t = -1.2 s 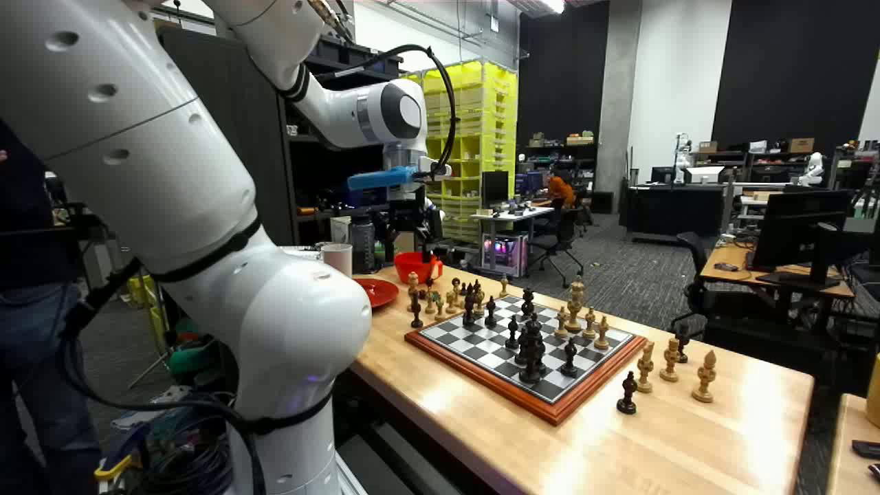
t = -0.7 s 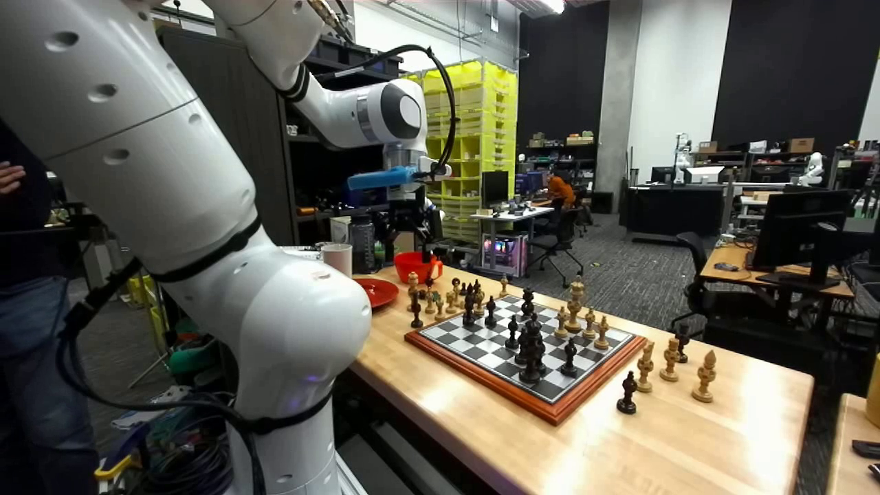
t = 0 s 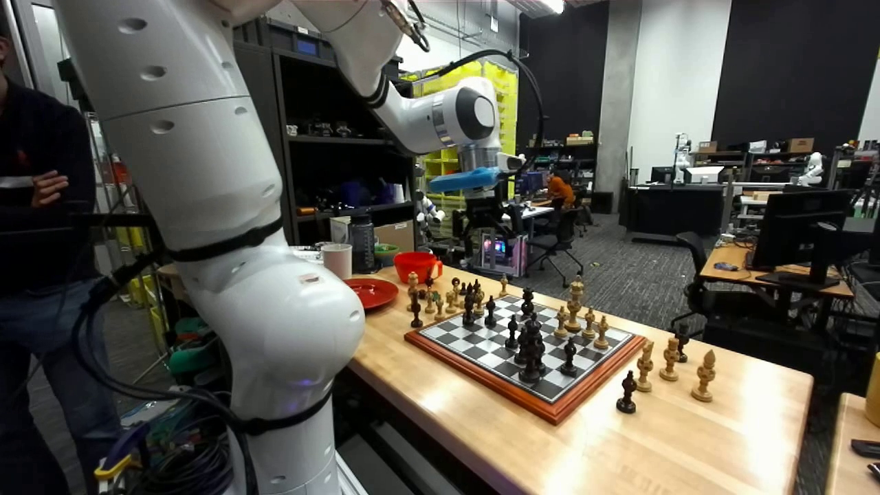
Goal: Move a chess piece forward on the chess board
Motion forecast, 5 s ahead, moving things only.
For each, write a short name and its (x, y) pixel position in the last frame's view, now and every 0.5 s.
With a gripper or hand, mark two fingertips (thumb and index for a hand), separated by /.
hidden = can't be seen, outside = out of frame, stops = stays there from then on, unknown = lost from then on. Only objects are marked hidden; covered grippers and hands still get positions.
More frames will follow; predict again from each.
bystander's hand: (45, 173)/(59, 172) (7, 166)/(21, 164) outside outside outside outside outside (47, 166)/(61, 169) outside outside outside
gripper: (506, 259)/(469, 259) (557, 265)/(520, 263) (577, 275)/(540, 271) (587, 283)/(550, 279) (578, 290)/(556, 287) (564, 289)/(563, 289) (567, 287)/(562, 286) (577, 280)/(554, 277) (584, 267)/(547, 263) (586, 269)/(549, 265) (588, 276)/(551, 271)

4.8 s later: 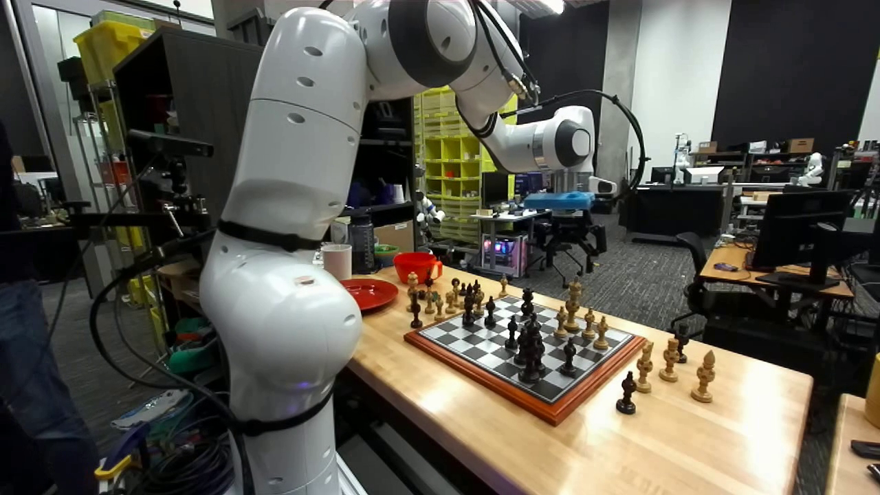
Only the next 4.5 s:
gripper: (587, 273)/(551, 268) (589, 281)/(552, 276) (593, 287)/(557, 281) (583, 289)/(568, 287) (582, 285)/(570, 283) (584, 282)/(572, 280) (587, 284)/(575, 282) (592, 285)/(580, 283) (595, 284)/(576, 282) (604, 268)/(567, 265)

